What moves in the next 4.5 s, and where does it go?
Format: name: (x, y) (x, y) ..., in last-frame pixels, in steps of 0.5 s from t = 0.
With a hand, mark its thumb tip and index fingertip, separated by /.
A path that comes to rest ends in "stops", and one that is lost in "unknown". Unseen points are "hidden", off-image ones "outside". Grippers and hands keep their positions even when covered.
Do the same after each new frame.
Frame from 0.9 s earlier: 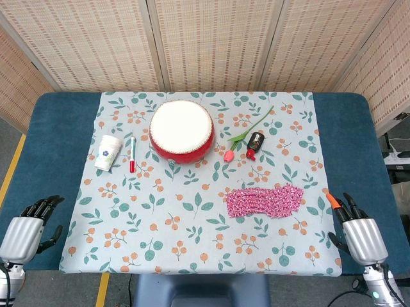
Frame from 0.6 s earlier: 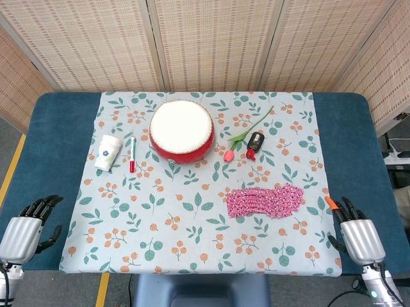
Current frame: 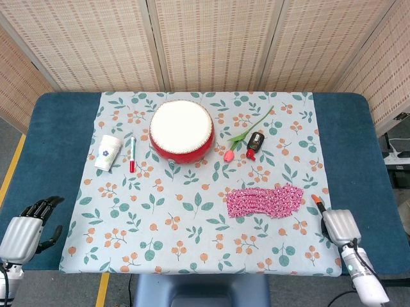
pink patterned playing card: (291, 196) (291, 196) (292, 196) (310, 205) (316, 224) (315, 235) stops
pink patterned playing card: (289, 196) (289, 196) (289, 196) (289, 196) (289, 196) (289, 196) (289, 196) (289, 196) (300, 194) (313, 194)
right robot hand: (324, 229)/(313, 196) (307, 223)/(297, 196) (308, 224)/(299, 196) (326, 232)/(316, 205) (329, 236)/(320, 216) (320, 232)/(311, 213) (310, 225)/(300, 202) (302, 217)/(292, 194) (311, 216)/(303, 190) (329, 213)/(322, 188)

